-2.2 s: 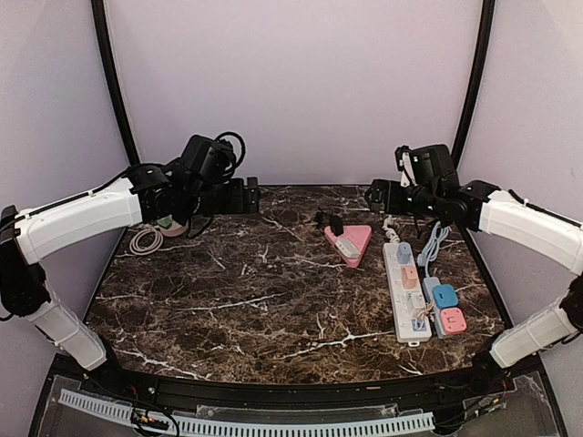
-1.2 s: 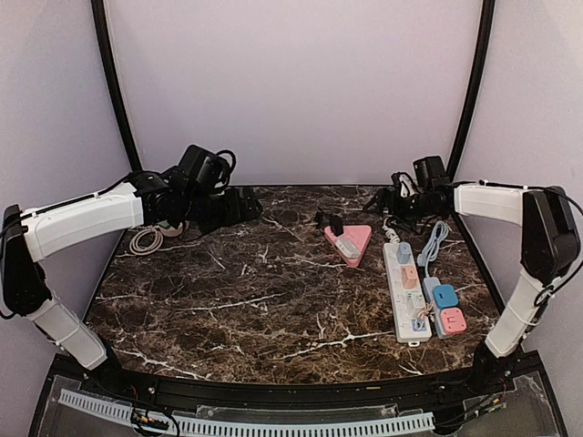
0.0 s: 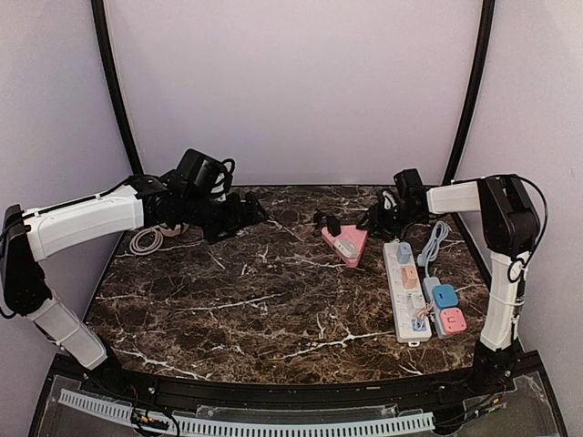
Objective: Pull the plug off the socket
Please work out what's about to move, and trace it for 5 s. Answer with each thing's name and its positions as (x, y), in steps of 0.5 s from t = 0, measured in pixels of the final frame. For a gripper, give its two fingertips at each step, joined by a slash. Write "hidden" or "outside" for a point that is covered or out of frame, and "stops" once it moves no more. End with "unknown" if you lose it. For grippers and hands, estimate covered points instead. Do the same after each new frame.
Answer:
pink triangular socket: (346, 244) (320, 248) (301, 250) (306, 250) (304, 250) (302, 249) (301, 249) stops
white square charger plug: (345, 248) (314, 249) (290, 251) (290, 253) (290, 252) (292, 251) (292, 250) (291, 251) stops
black adapter plug with cable: (333, 226) (311, 227) (294, 228) (294, 228) (294, 227) (294, 227) (292, 227) (291, 227) stops
robot's left gripper: (237, 233)/(268, 218) (247, 251)/(273, 232) (263, 263)/(284, 248) (275, 254)/(293, 245) (279, 260)/(293, 254) (292, 254)/(297, 252) (292, 256)/(296, 253) (291, 256)/(294, 253) (289, 256)/(292, 253) stops
robot's right gripper: (357, 227)/(368, 234) (323, 250)/(332, 257) (293, 257)/(304, 263) (317, 240)/(335, 250) (308, 247)/(326, 256) (304, 251)/(322, 259) (304, 252)/(322, 257) stops

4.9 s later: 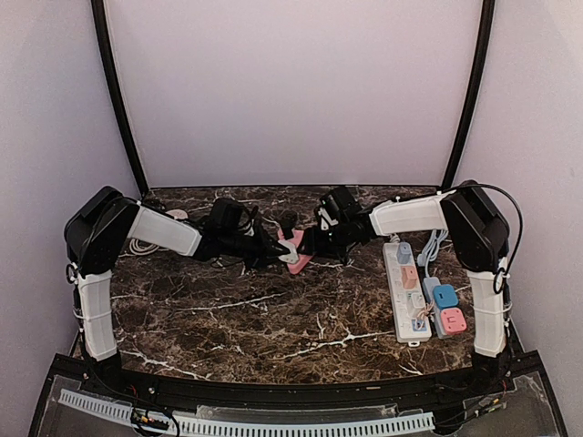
white square charger plug: (288, 251) (287, 240) (272, 231) (228, 229) (178, 253) (172, 267) (175, 270) stops
robot's left gripper: (286, 257)/(289, 253) (284, 246)/(287, 243) (272, 242)/(275, 239) (229, 221)/(235, 220) (175, 252)/(181, 253) (167, 265)/(172, 267) (170, 269)/(181, 274) (179, 269)/(195, 273) (213, 248)/(230, 244) (244, 244)/(259, 237) (252, 243)/(267, 234)
robot's right gripper: (301, 251)/(319, 254) (298, 252)/(316, 255) (302, 253)/(321, 255) (308, 220)/(331, 222) (314, 224)/(338, 224) (317, 230)/(340, 230) (317, 231)/(340, 231) (316, 235)/(339, 235) (316, 235)/(337, 238) (310, 238)/(326, 244) (306, 238)/(316, 243)

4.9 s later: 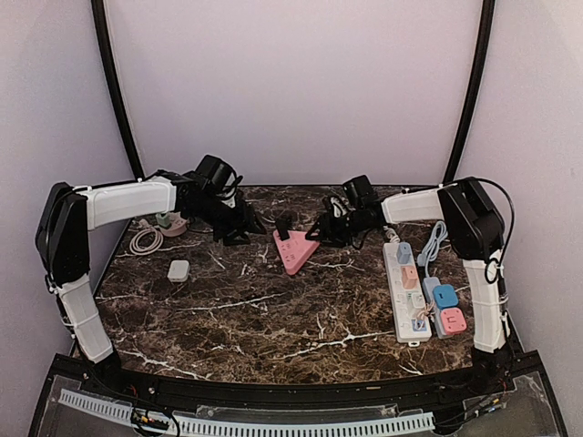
pink triangular socket: (295, 250) (281, 260) (274, 267) (274, 267) (275, 269) stops
black adapter plug with cable: (282, 229) (268, 238) (264, 243) (264, 243) (266, 244) (269, 245) (269, 246) (268, 249) (269, 223) (251, 235) (214, 236)
robot's left gripper: (251, 242)/(266, 233) (255, 245)/(271, 235) (251, 247)/(269, 242) (250, 240)/(268, 238) (256, 244)/(270, 243) (265, 247)/(274, 247) (266, 249)/(275, 248) (265, 251)/(273, 251) (270, 227)/(278, 226) (248, 238)/(257, 237) (210, 239)/(217, 235)
robot's right gripper: (306, 238)/(317, 243) (298, 247)/(306, 251) (291, 260)/(299, 264) (286, 252)/(303, 257) (279, 253)/(296, 258) (275, 254)/(291, 258) (279, 257)/(289, 260) (278, 256)/(287, 258) (280, 256)/(289, 257) (282, 255)/(295, 255) (283, 222)/(302, 222)

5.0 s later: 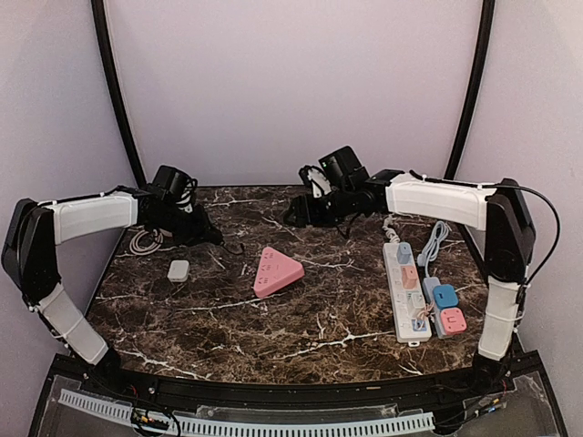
pink triangular socket: (277, 272) (277, 272) (277, 272) (277, 272) (277, 272) (277, 272) (277, 272) (277, 272) (278, 271) (278, 259) (277, 239)
black adapter plug with cable: (211, 236) (215, 238) (203, 246) (200, 252) stops
long white power strip: (406, 292) (406, 292) (406, 292) (406, 292) (406, 292) (406, 292) (406, 292) (404, 294) (395, 298) (372, 308) (357, 315)
light blue cube plug: (404, 252) (404, 252) (404, 252) (404, 252) (404, 252) (404, 252) (404, 252) (400, 254) (388, 258) (359, 266) (341, 274)
peach cube plug: (409, 277) (409, 277) (409, 277) (409, 277) (409, 277) (409, 277) (409, 277) (406, 278) (396, 283) (372, 291) (356, 299)
robot's left gripper: (210, 238)/(217, 233) (213, 241)/(219, 236) (201, 250)/(206, 245) (191, 255)/(203, 246) (185, 253)/(202, 243) (207, 245)/(231, 235) (265, 263)/(290, 258) (268, 294)/(288, 291) (268, 297)/(288, 295) (273, 276)/(292, 273) (271, 252)/(288, 248)
robot's right gripper: (285, 221)/(305, 221) (314, 230)/(334, 231) (314, 230)/(333, 231) (314, 231)/(334, 233) (324, 236)/(344, 237) (373, 238)/(396, 239) (393, 245)/(415, 245) (394, 254)/(406, 253) (383, 258)/(392, 256) (349, 268)/(357, 266) (327, 277)/(336, 274)

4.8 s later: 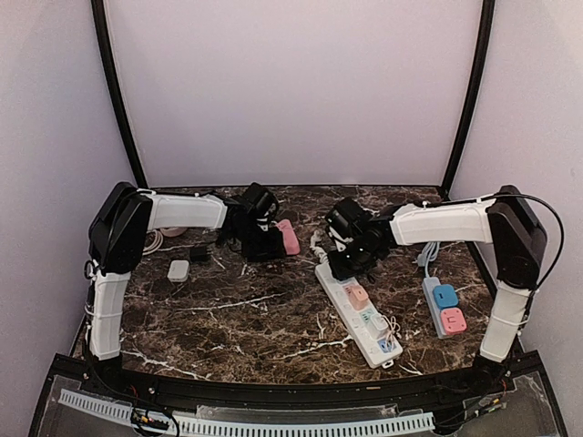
light blue cube plug: (343, 273) (335, 276) (335, 276) (335, 276) (335, 276) (335, 276) (334, 266) (347, 240) (356, 231) stops
robot's left gripper: (269, 260)/(286, 256) (281, 263)/(296, 260) (304, 262)/(306, 261) (318, 267)/(318, 267) (319, 277)/(319, 277) (320, 277)/(320, 277) (321, 278)/(321, 278) (323, 276)/(323, 276) (322, 271)/(322, 271) (317, 253)/(317, 253) (316, 254)/(316, 254)
robot's right gripper: (334, 274)/(343, 271) (321, 277)/(338, 271) (326, 275)/(338, 271) (327, 275)/(338, 271) (328, 276)/(337, 273) (328, 275)/(337, 272) (327, 263)/(336, 260) (342, 237)/(351, 236) (353, 225)/(360, 227) (351, 229)/(357, 232) (355, 228)/(364, 232)

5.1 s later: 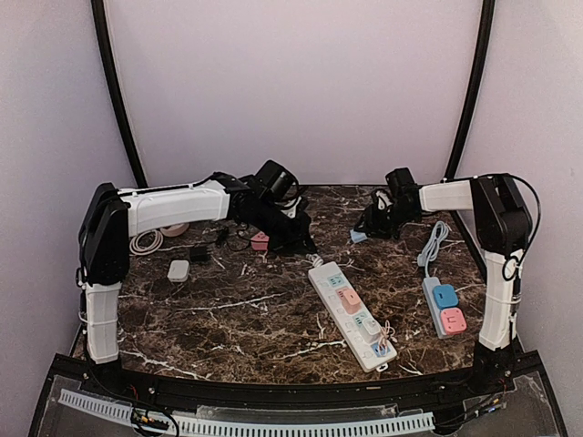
peach cube plug: (351, 301) (351, 301) (351, 301) (351, 301) (351, 301) (351, 301) (352, 300) (351, 292) (368, 248) (373, 223) (365, 215)
robot's left gripper: (316, 252)/(316, 252) (315, 255)/(315, 255) (320, 256)/(320, 256) (333, 269)/(333, 269) (335, 283)/(335, 283) (334, 284)/(334, 284) (332, 284)/(332, 284) (332, 285)/(332, 285) (332, 279)/(332, 279) (331, 263)/(332, 263) (317, 258)/(318, 258)
robot's right gripper: (356, 229)/(367, 234) (360, 220)/(378, 224) (349, 257)/(368, 254) (342, 289)/(362, 282) (342, 302)/(356, 296) (345, 303)/(354, 299) (346, 300)/(355, 296) (347, 294)/(356, 290) (365, 254)/(374, 253) (380, 211)/(387, 214) (364, 209)/(369, 212)

